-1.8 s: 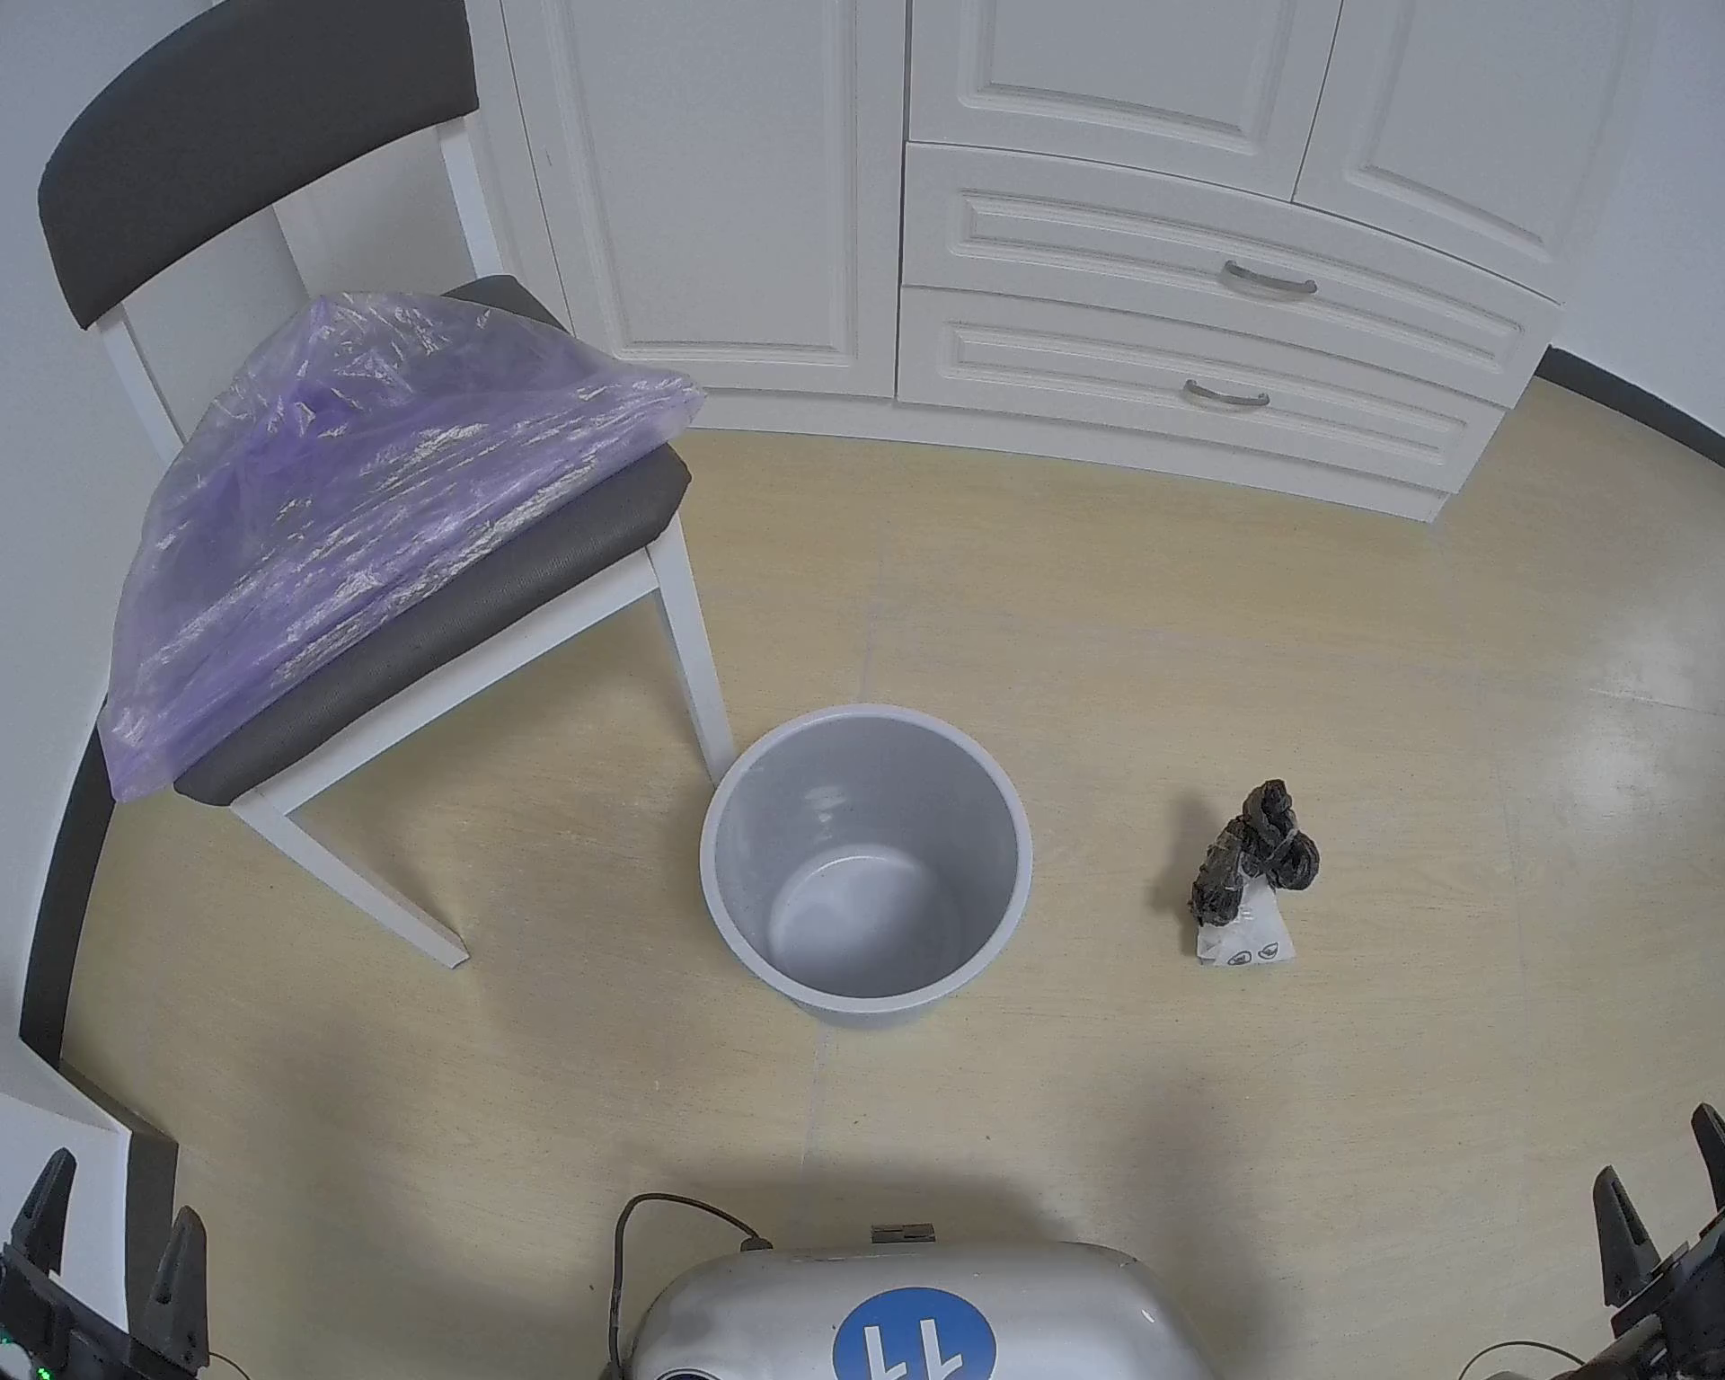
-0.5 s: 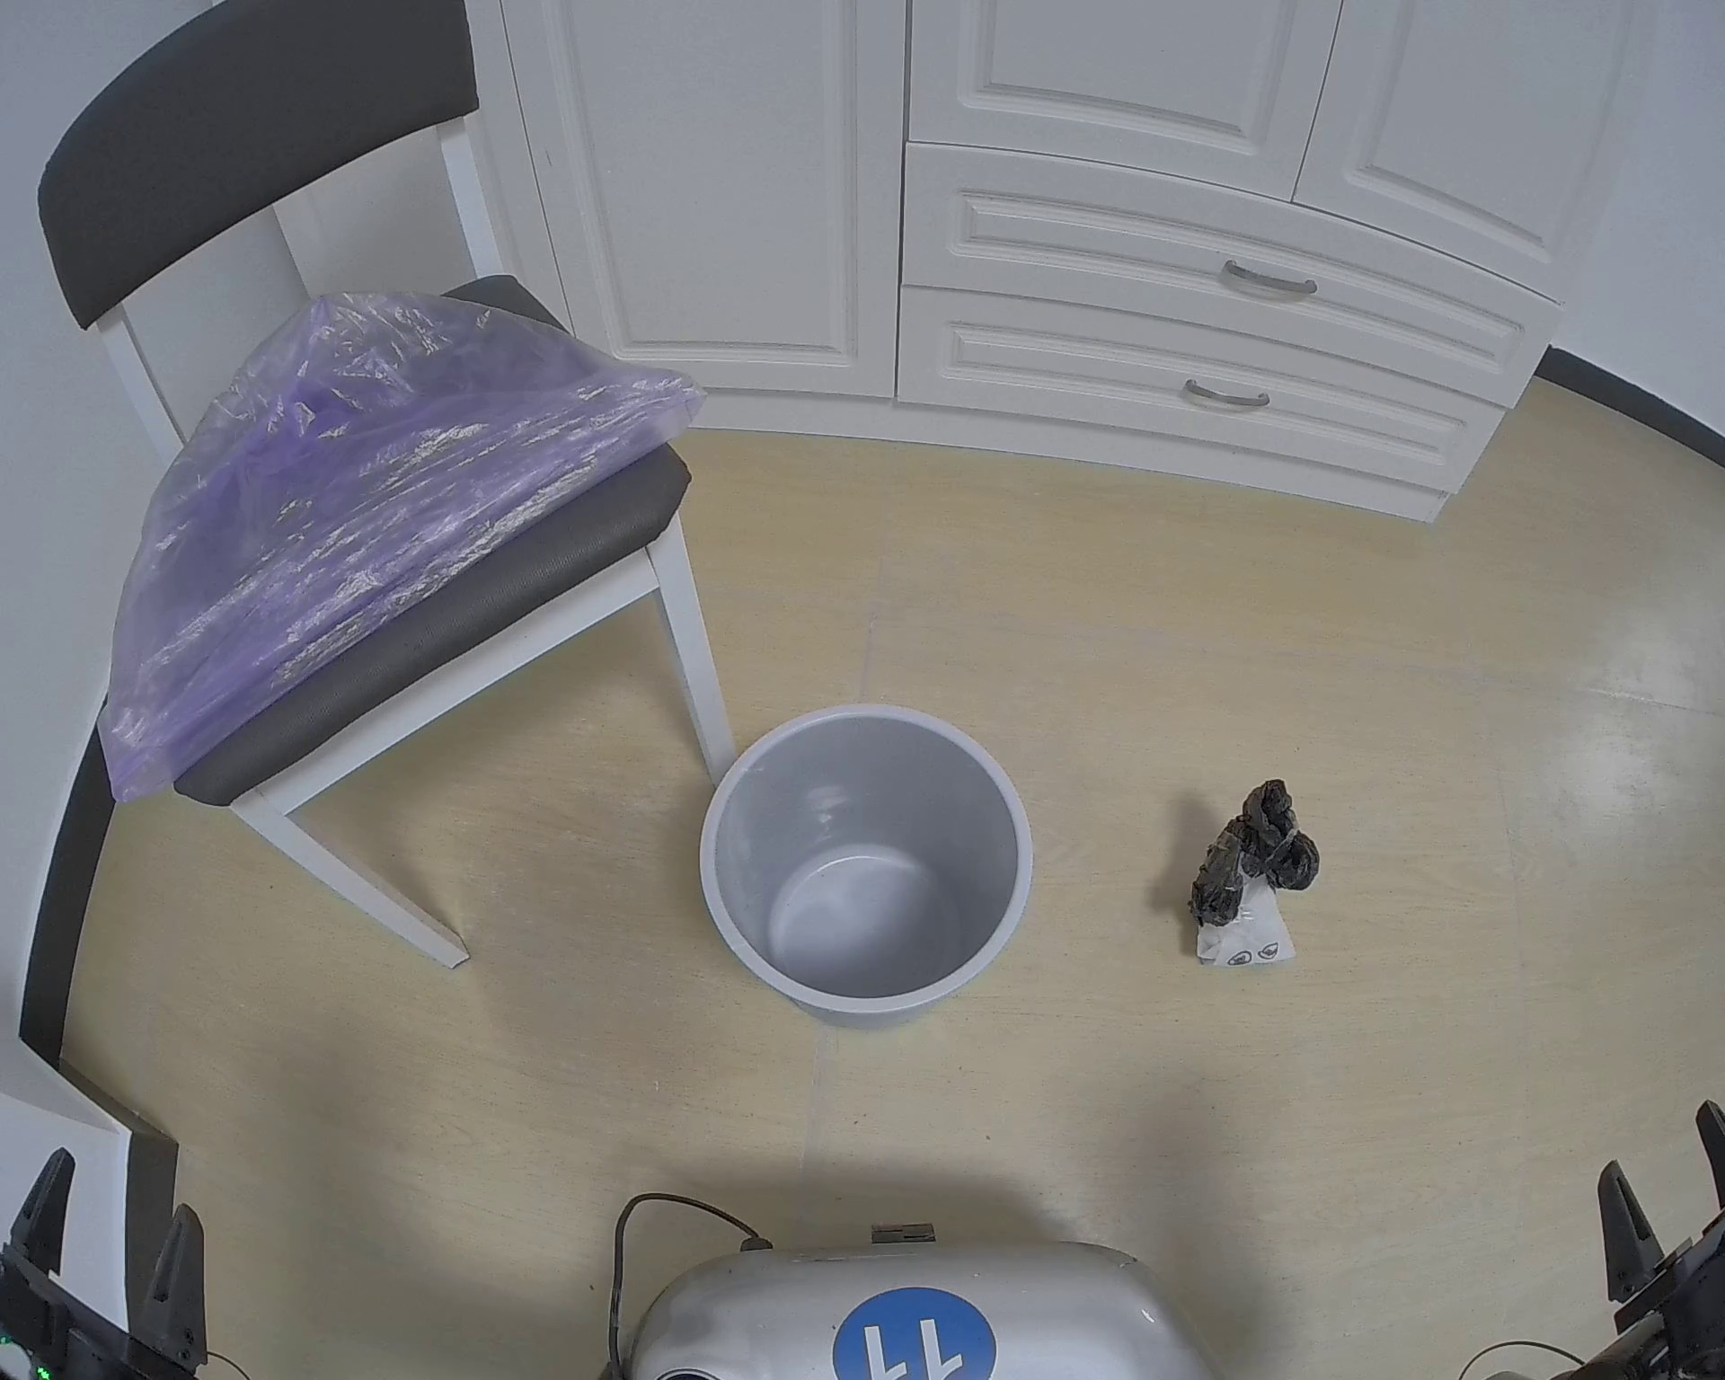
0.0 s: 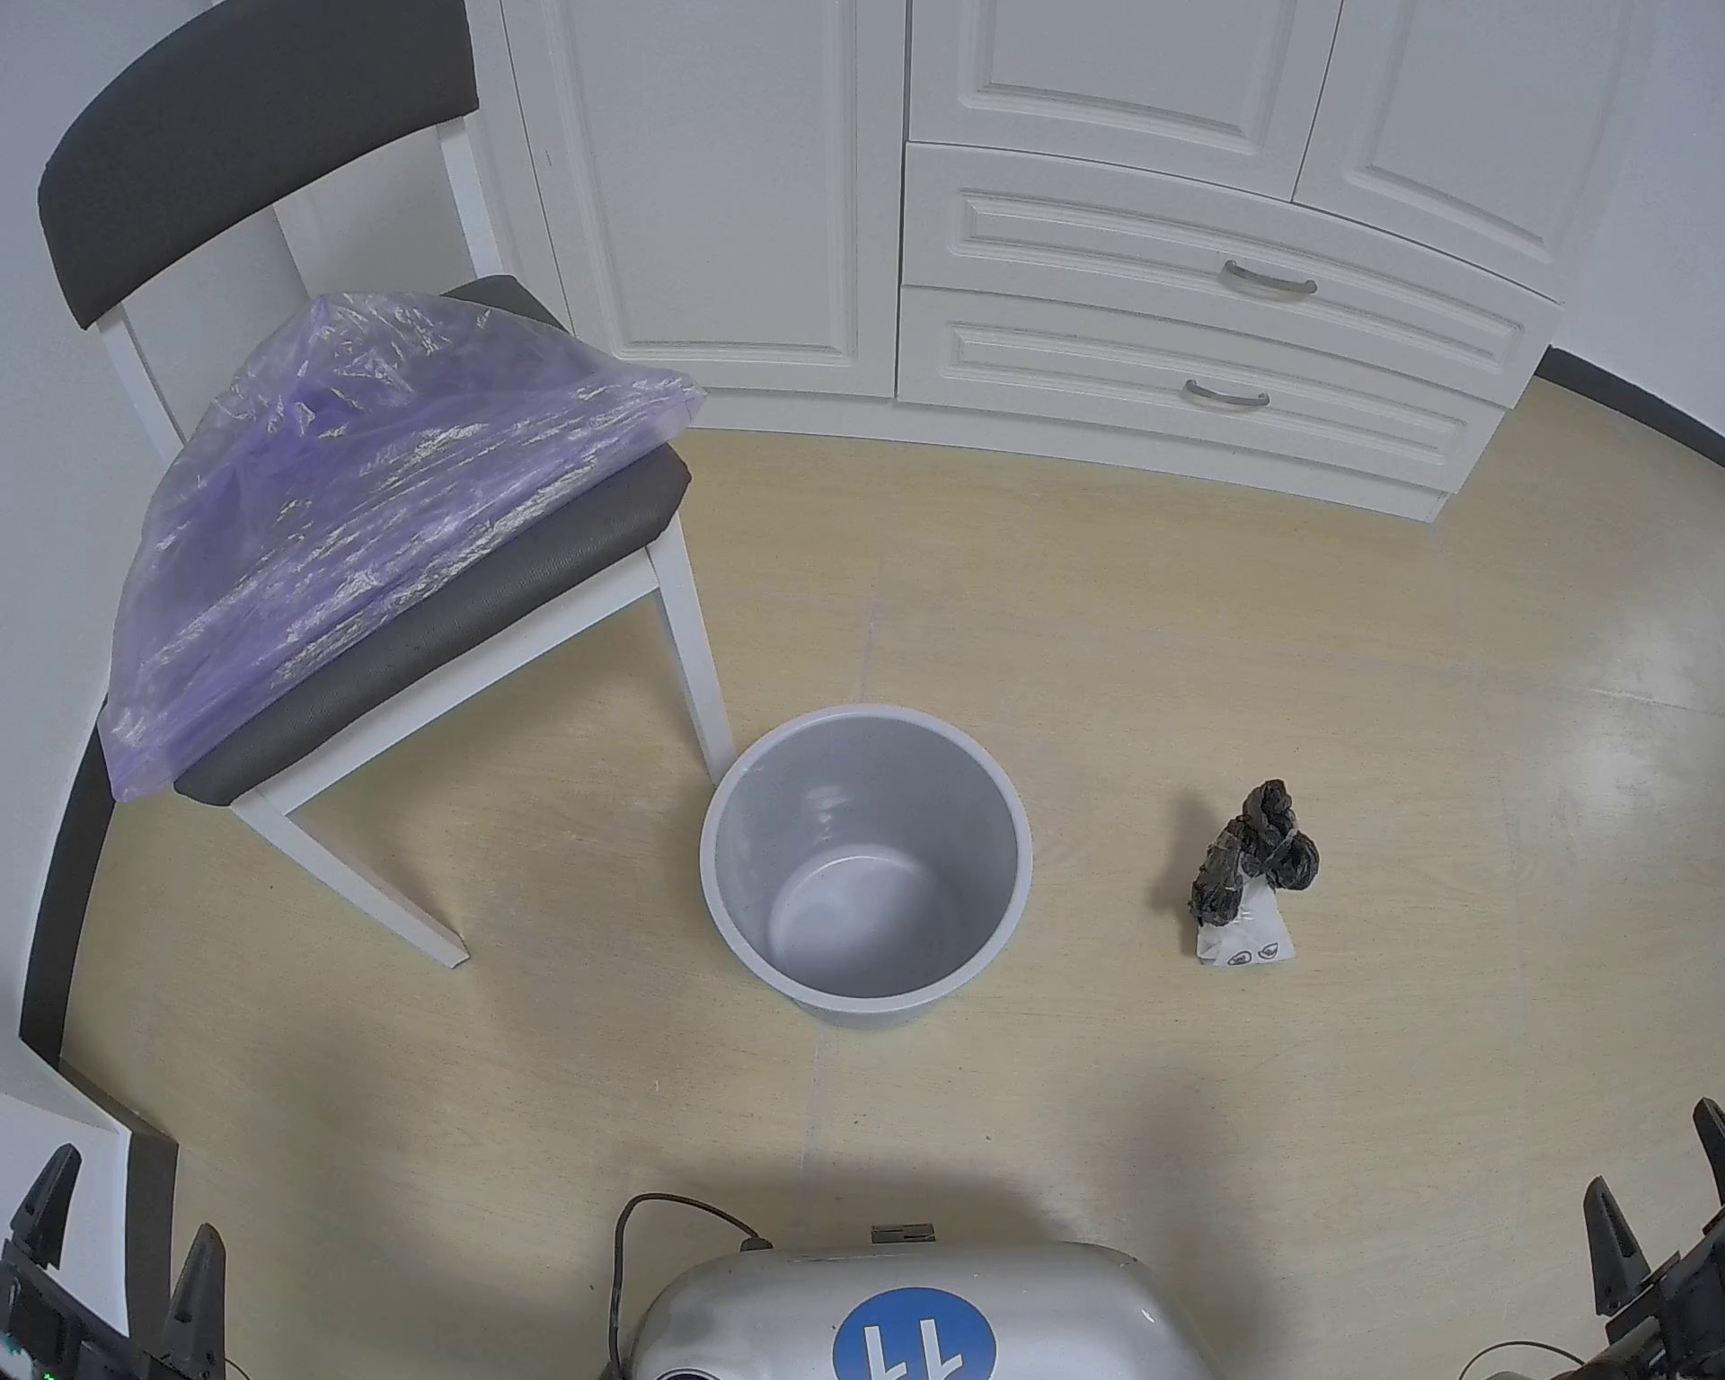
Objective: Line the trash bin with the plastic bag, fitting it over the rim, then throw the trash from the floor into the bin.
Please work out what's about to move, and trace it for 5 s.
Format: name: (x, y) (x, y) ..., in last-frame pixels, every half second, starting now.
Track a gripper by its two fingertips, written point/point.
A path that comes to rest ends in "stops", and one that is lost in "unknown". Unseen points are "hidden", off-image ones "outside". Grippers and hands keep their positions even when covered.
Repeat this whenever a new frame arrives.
robot's left gripper: (75, 1152)/(207, 1226) (67, 1153)/(183, 1205) outside/(85, 1138) outside/(118, 987) (6, 846)/(139, 904) (19, 842)/(144, 885) (22, 837)/(129, 864) (31, 806)/(131, 808) (38, 789)/(132, 763) outside/(85, 686) (18, 716)/(111, 676)
robot's right gripper: (1597, 1184)/(1697, 1109) (1668, 1120)/outside outside (1694, 791)/outside (1545, 622)/(1640, 645) (1416, 672)/(1531, 684) (1329, 676)/(1450, 702) (1292, 698)/(1417, 720) (1287, 686)/(1412, 710) (1295, 673)/(1419, 699) (1308, 654)/(1430, 684)

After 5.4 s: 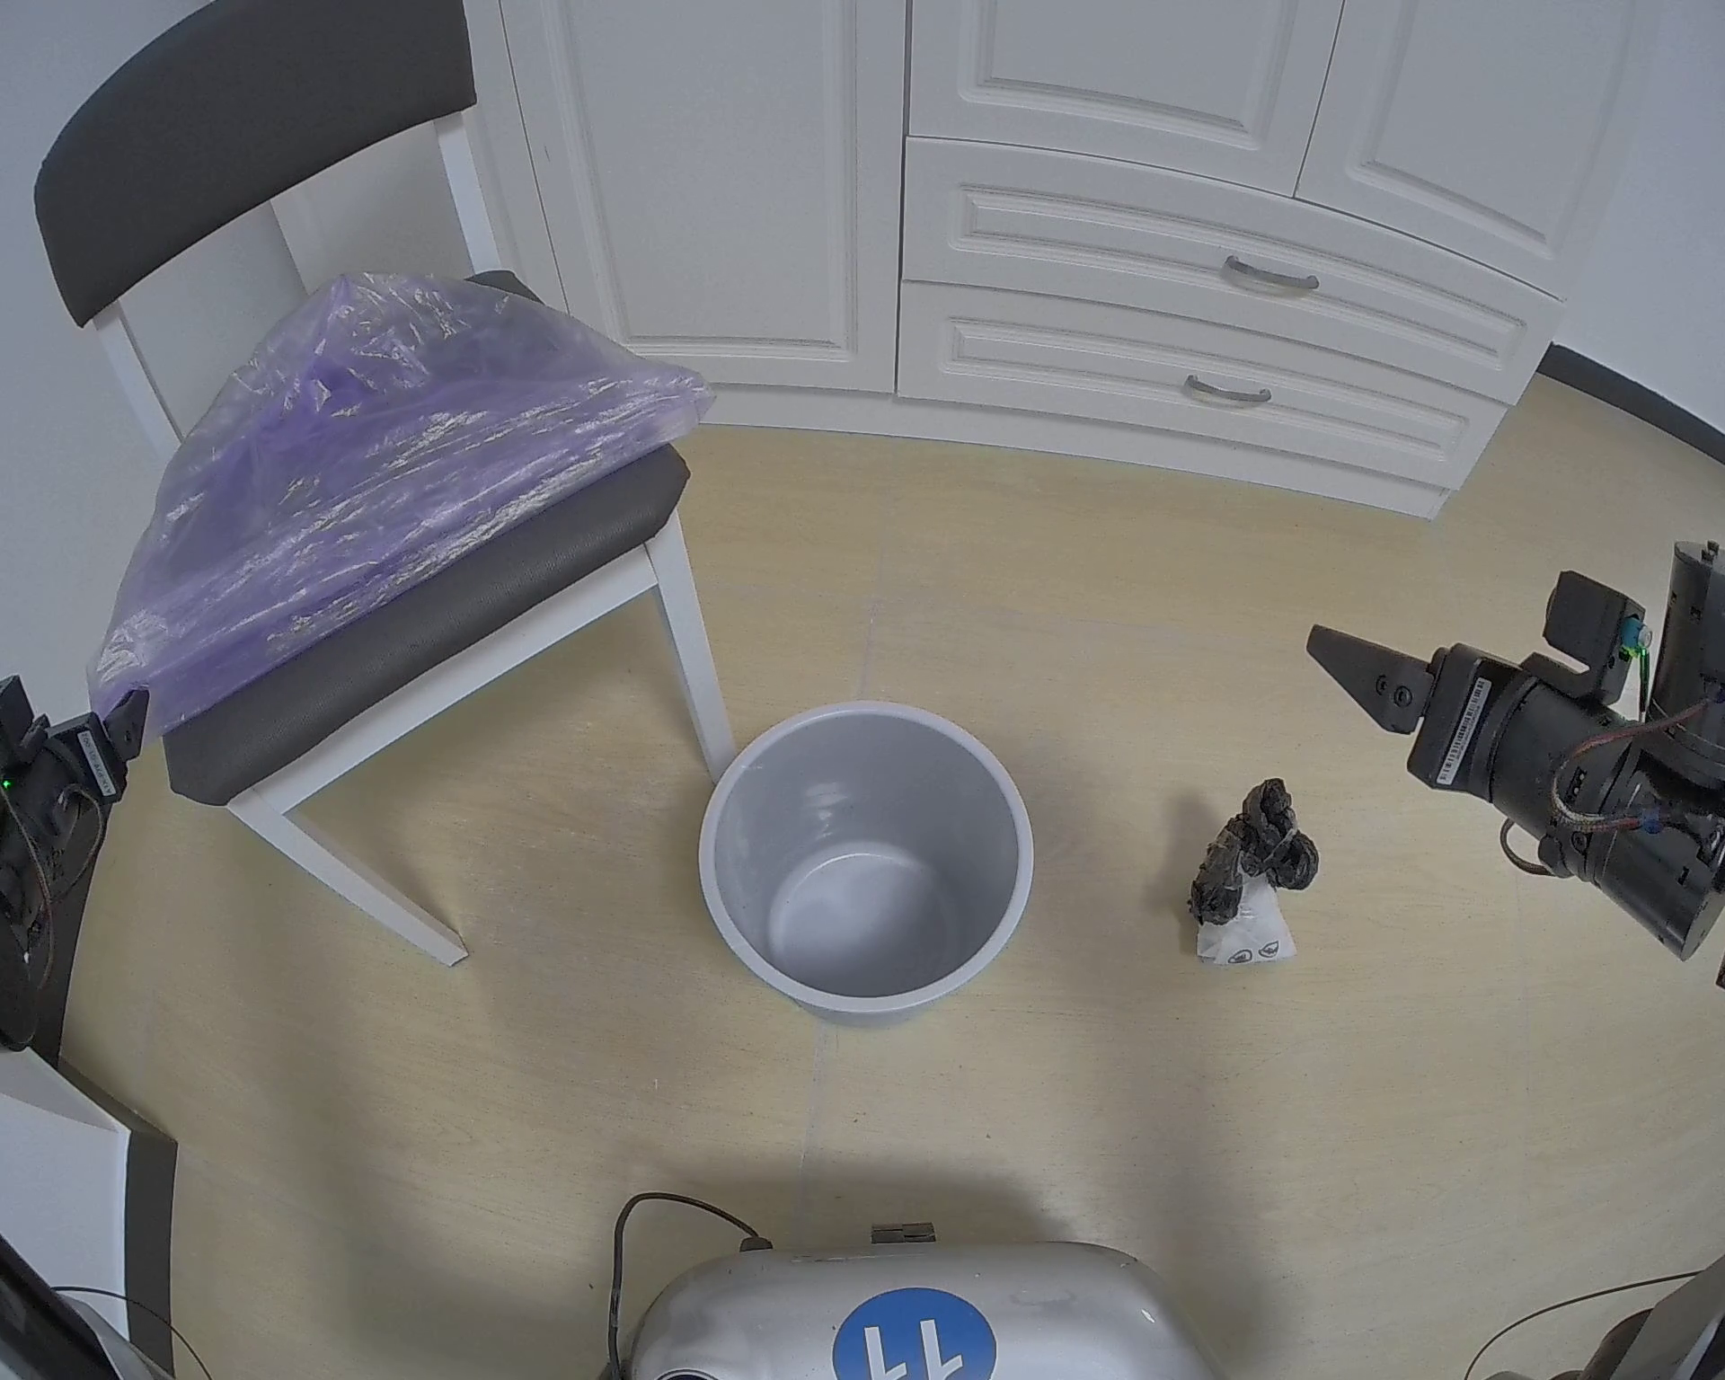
purple plastic bag: (372, 469) (374, 466) (375, 464) (388, 444) (396, 431) (401, 433) (407, 433) (412, 431) (414, 433) (423, 440) (429, 489)
robot's left gripper: (42, 728)/(134, 692) (45, 708)/(135, 672) (55, 720)/(142, 689) (58, 675)/(136, 627) (73, 654)/(149, 609) (124, 641)/(128, 638) (133, 638)/(137, 635) (150, 610)/(155, 607) (158, 569)/(163, 567) (184, 545)/(189, 543) (272, 636)/(279, 637)
robot's right gripper: (1320, 640)/(1440, 673) (1337, 619)/(1454, 657) (1336, 617)/(1453, 655) (1334, 591)/(1450, 634) (1327, 596)/(1444, 638) (1325, 603)/(1442, 644) (1304, 621)/(1425, 656) (1344, 627)/(1467, 655) (1334, 646)/(1459, 658) (1295, 664)/(1443, 665) (1255, 691)/(1418, 657)

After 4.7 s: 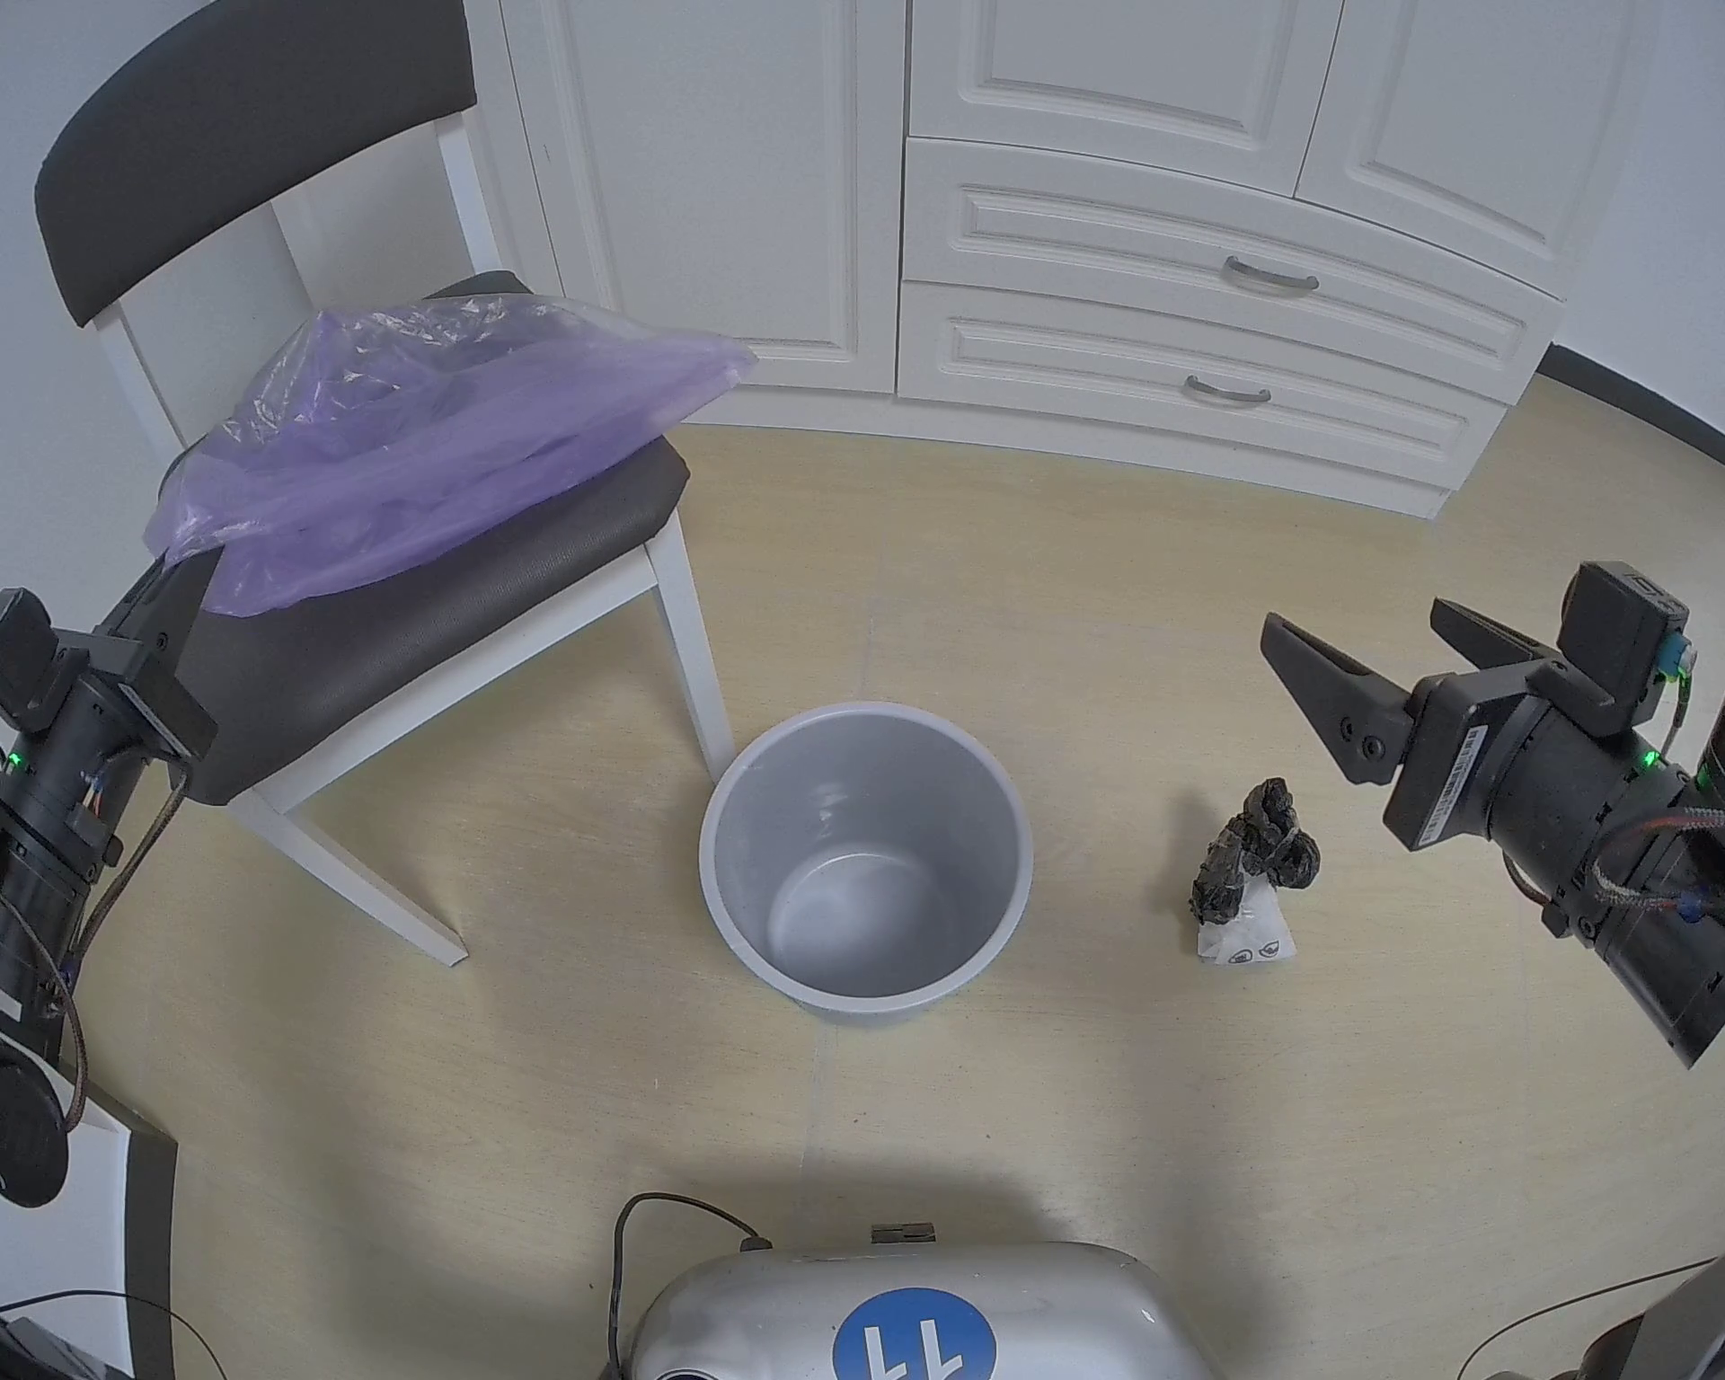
purple plastic bag: (426, 442) (431, 520) (446, 582) (460, 644) (466, 674) (473, 721) (494, 802) (517, 943) (509, 1065) (517, 1114) (523, 1122)
robot's left gripper: (207, 533)/(213, 532) (283, 709)/(290, 711) (238, 710)/(245, 714) (276, 805)/(282, 812) (260, 833)/(266, 842) (229, 857)/(233, 868) (234, 945)/(237, 961) (246, 978)/(249, 994) (288, 1042)/(291, 1059) (293, 1069)/(297, 1087) (289, 1068)/(292, 1087)
robot's right gripper: (1276, 629)/(1436, 613) (1235, 724)/(1400, 684) (1068, 869)/(1248, 820) (966, 889)/(1153, 844) (946, 915)/(1131, 868) (946, 897)/(1131, 855) (935, 838)/(1115, 824) (964, 680)/(1122, 715) (900, 783)/(1056, 802) (857, 867)/(1015, 873) (855, 972)/(1011, 950)

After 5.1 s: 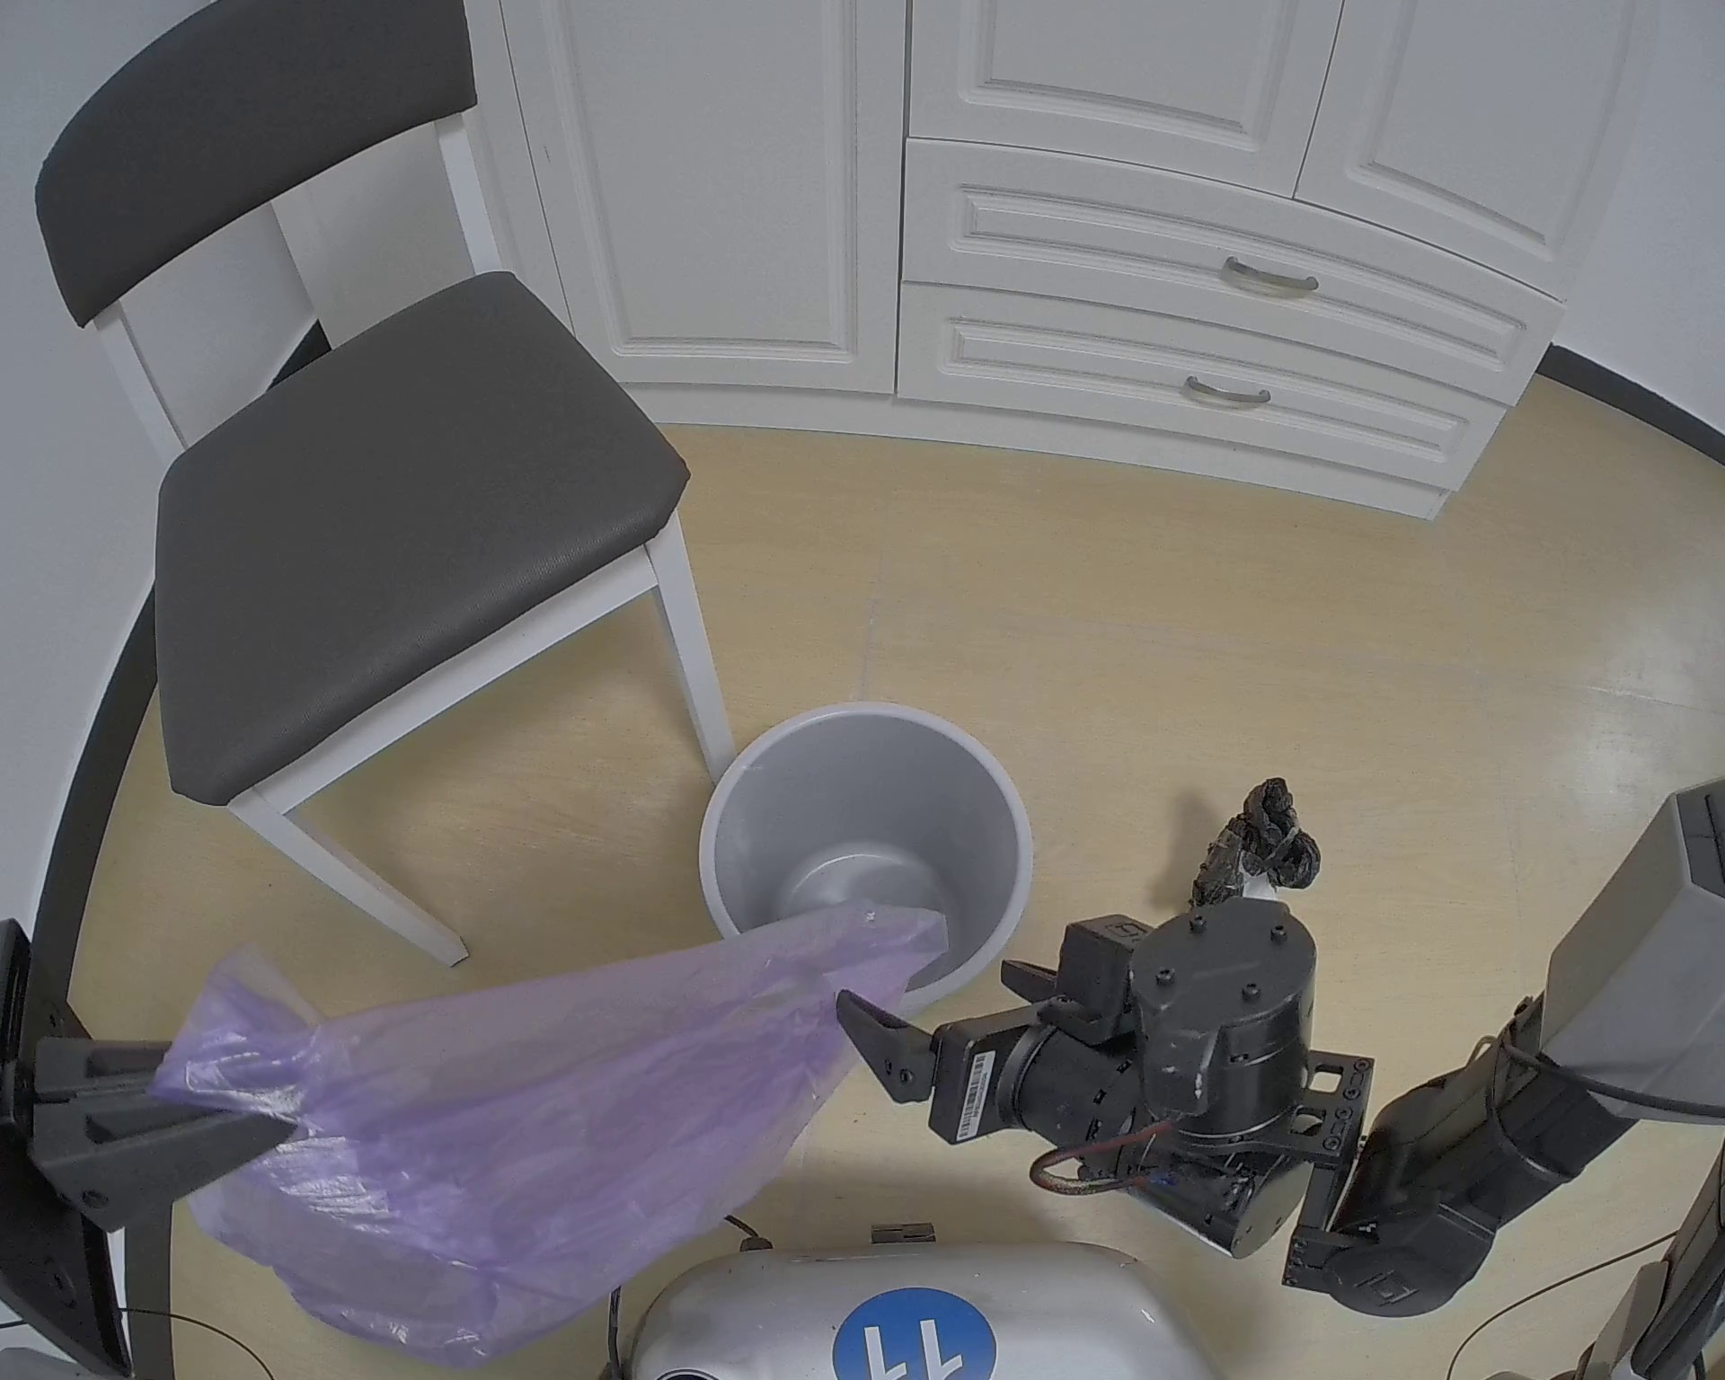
purple plastic bag: (523, 1124) (509, 1129) (516, 1132) (487, 1144) (466, 1157) (472, 1167) (491, 1180) (491, 1186) (495, 1177) stops
robot's left gripper: (287, 1066)/(290, 1084) (264, 1059)/(266, 1078) (238, 1089)/(240, 1109) (184, 1033)/(184, 1054) (137, 1006)/(134, 1027) (79, 1031)/(75, 1054) (76, 1044)/(71, 1068) (20, 1043)/(15, 1068) (23, 1050)/(18, 1075) stops
robot's right gripper: (850, 1001)/(1005, 972) (851, 993)/(1007, 965) (893, 922)/(1031, 921) (862, 1109)/(989, 1074) (868, 1076)/(985, 1054) (885, 1103)/(998, 1079) (910, 1222)/(1015, 1146) (935, 1199)/(1039, 1127) (926, 1147)/(1032, 1076) (945, 1137)/(1052, 1063) (979, 1108)/(1042, 1065)

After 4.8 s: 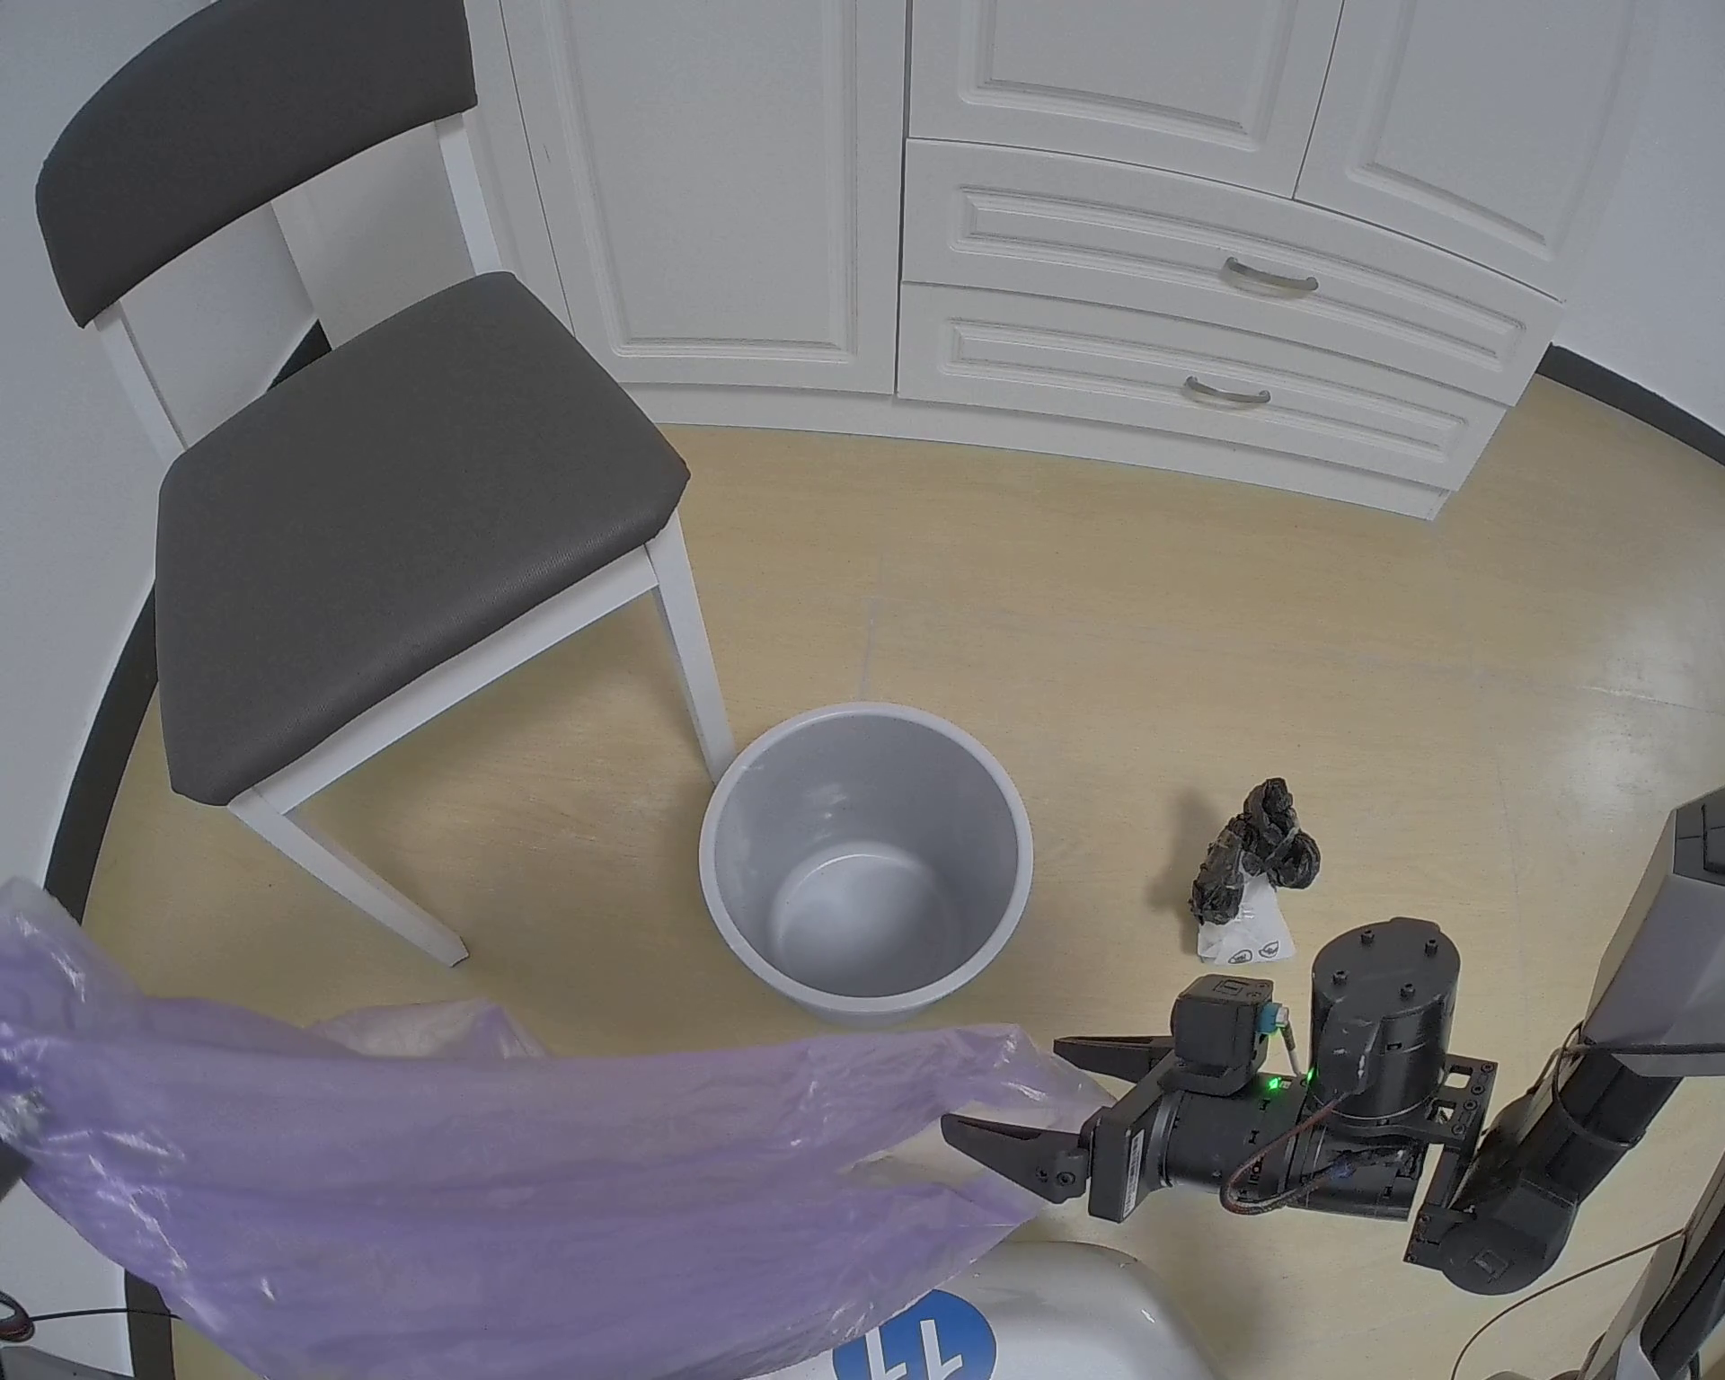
purple plastic bag: (499, 1181) (512, 1161) (649, 1055) (849, 926) (956, 849) (1000, 810) (977, 832) (962, 859) (937, 895) (909, 931) (895, 962)
robot's left gripper: (32, 1058)/(28, 1083) (45, 1068)/(41, 1093) (199, 1029)/(196, 1049) (446, 951)/(450, 962) (528, 866)/(535, 870) (480, 837)/(487, 839) (450, 821)/(457, 822) (444, 814)/(451, 816) (431, 795)/(438, 796) (407, 774)/(413, 775) (386, 765)/(392, 766)
robot's right gripper: (953, 1126)/(1060, 1052) (1023, 1067)/(1028, 1063) (1142, 893)/(1148, 891) (1237, 821)/(1242, 820) (1311, 708)/(1317, 707) (1372, 720)/(1378, 718) (1389, 782)/(1395, 779) (1382, 835)/(1388, 832) (1367, 921)/(1373, 916) (1379, 936)/(1385, 930) (1398, 925)/(1403, 920)

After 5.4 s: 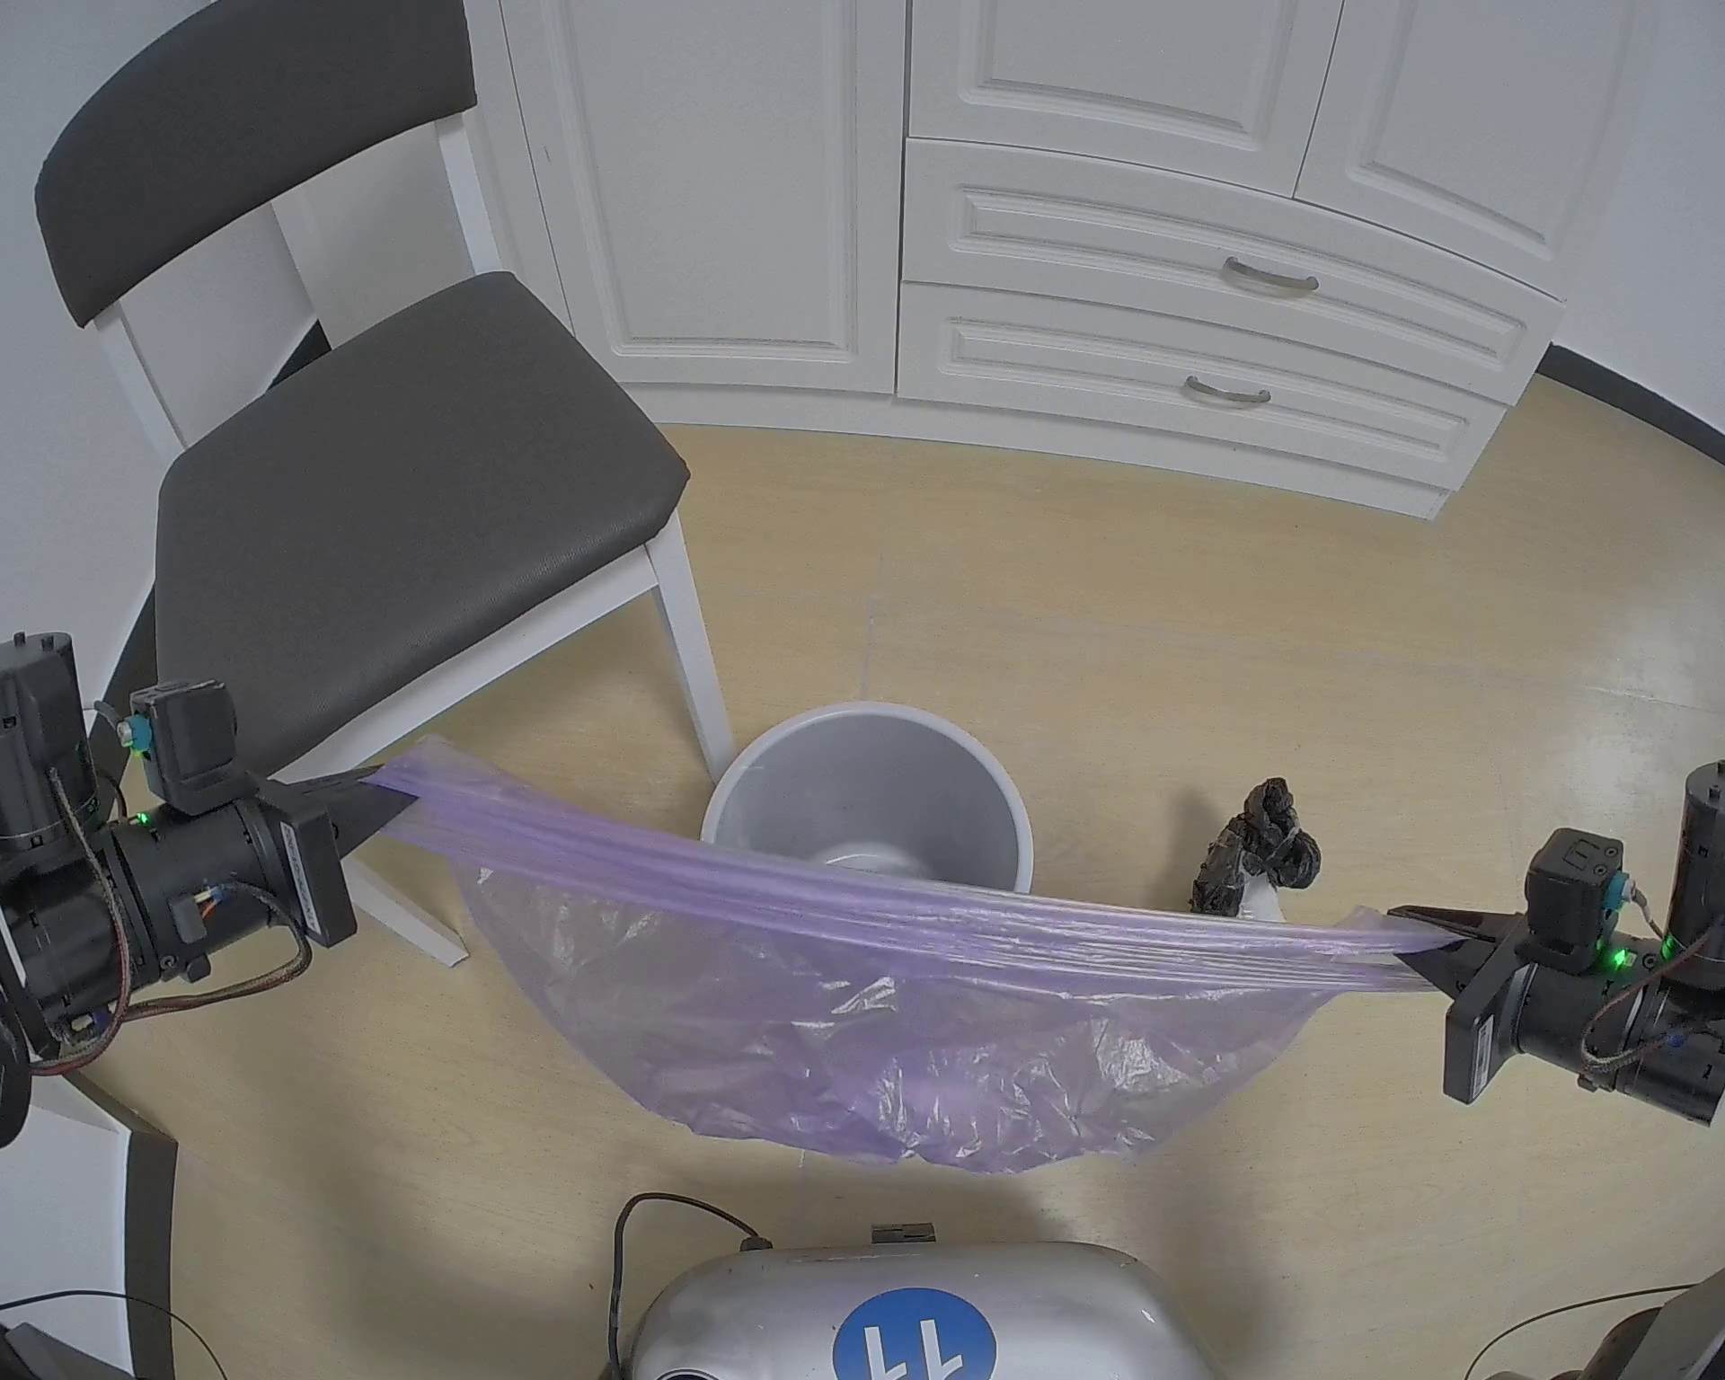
purple plastic bag: (892, 984) (916, 1045) (936, 1071) (942, 954) (941, 862) (928, 824) (916, 852) (885, 852) stops
robot's left gripper: (405, 773)/(412, 775) (546, 874)/(554, 879) (637, 929)/(645, 936) (717, 714)/(726, 717) (765, 614)/(775, 616) (805, 668)/(816, 669) (846, 655)/(857, 656) (861, 641)/(872, 642) (865, 659)/(874, 660) (833, 653)/(841, 652) (806, 673)/(813, 672)
robot's right gripper: (1391, 929)/(1396, 923) (1304, 991)/(1311, 984) (1205, 935)/(1213, 929) (1138, 828)/(1146, 825) (1074, 613)/(1083, 613) (980, 670)/(990, 670) (934, 711)/(944, 710) (921, 701)/(932, 701) (937, 694)/(946, 695) (959, 691)/(967, 692) (951, 693)/(958, 695)

